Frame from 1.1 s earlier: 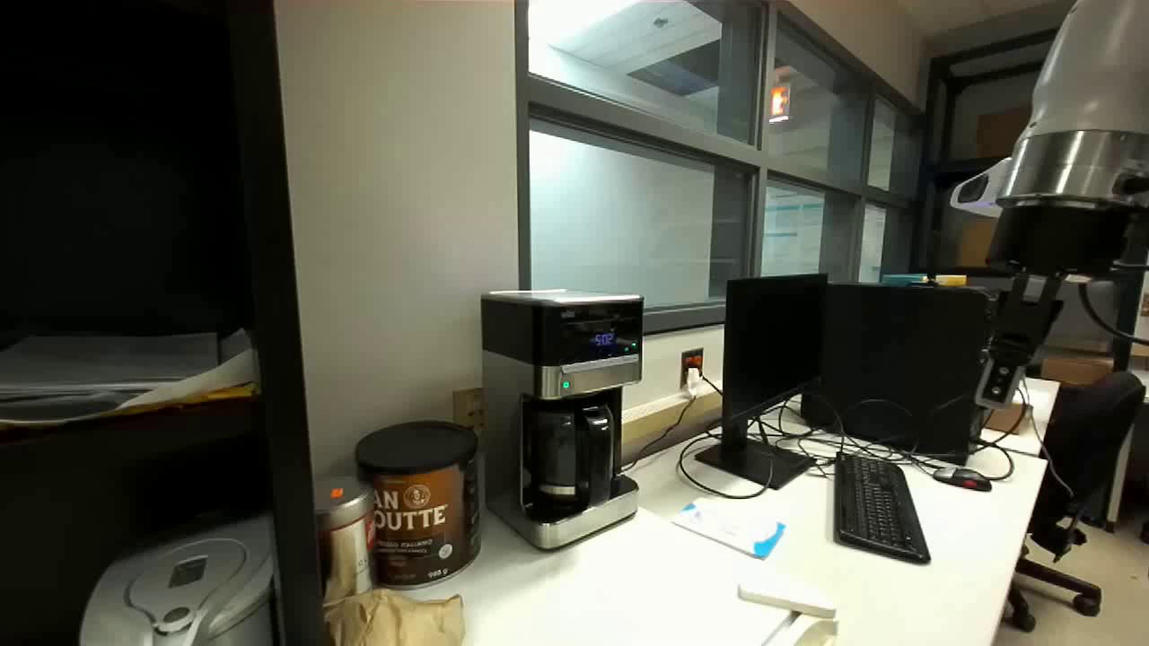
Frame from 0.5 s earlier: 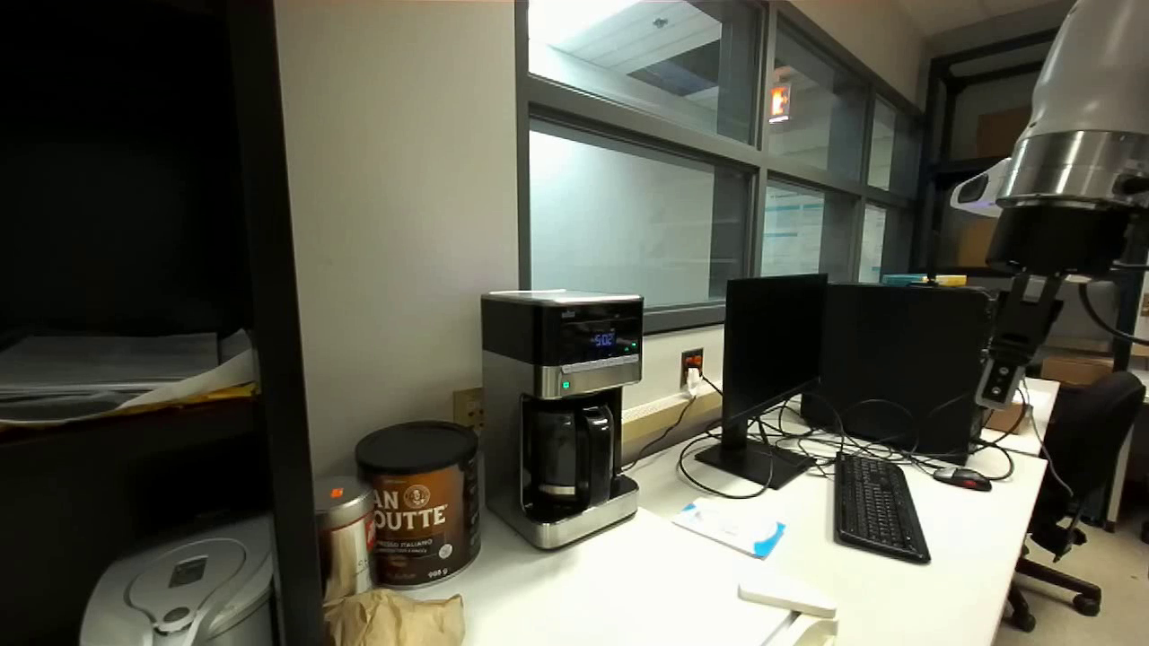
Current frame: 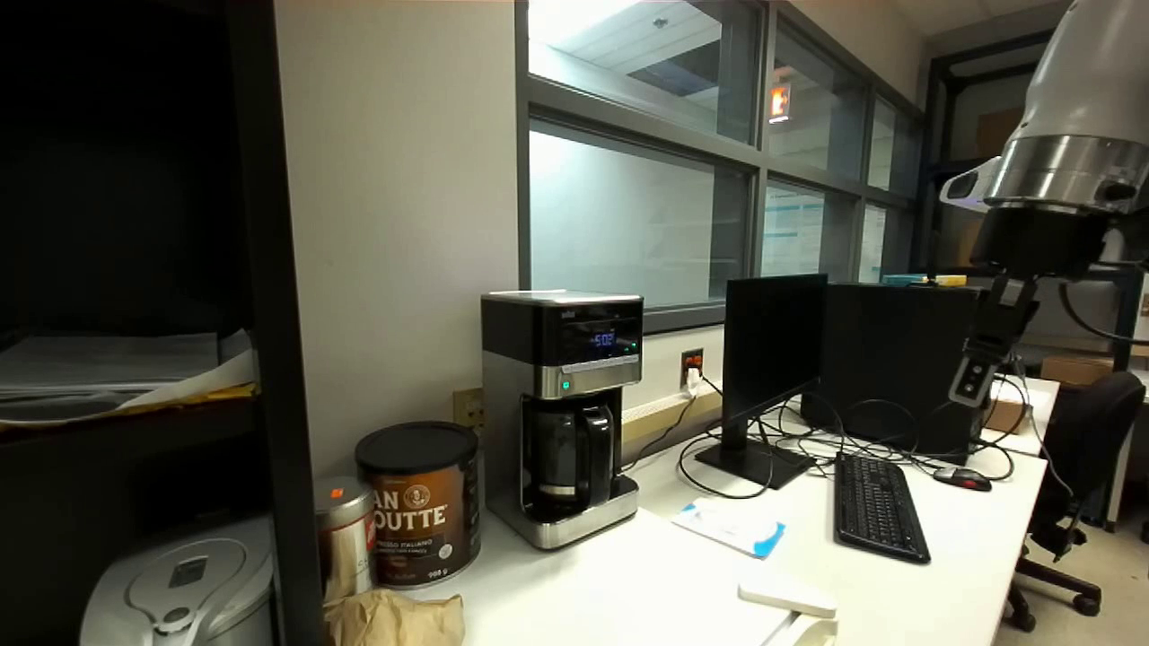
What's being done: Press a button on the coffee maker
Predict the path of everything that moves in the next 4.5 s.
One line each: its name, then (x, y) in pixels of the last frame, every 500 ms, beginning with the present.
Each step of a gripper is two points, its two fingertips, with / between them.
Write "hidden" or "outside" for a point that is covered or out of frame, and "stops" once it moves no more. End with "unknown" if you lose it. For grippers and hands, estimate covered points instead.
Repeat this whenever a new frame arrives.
black robot gripper: (962, 402)/(960, 397) (876, 395)/(876, 390) (793, 370)/(797, 368) (728, 359)/(731, 357) (685, 356)/(689, 354) (664, 361)/(670, 360) (649, 364)/(654, 364) stops

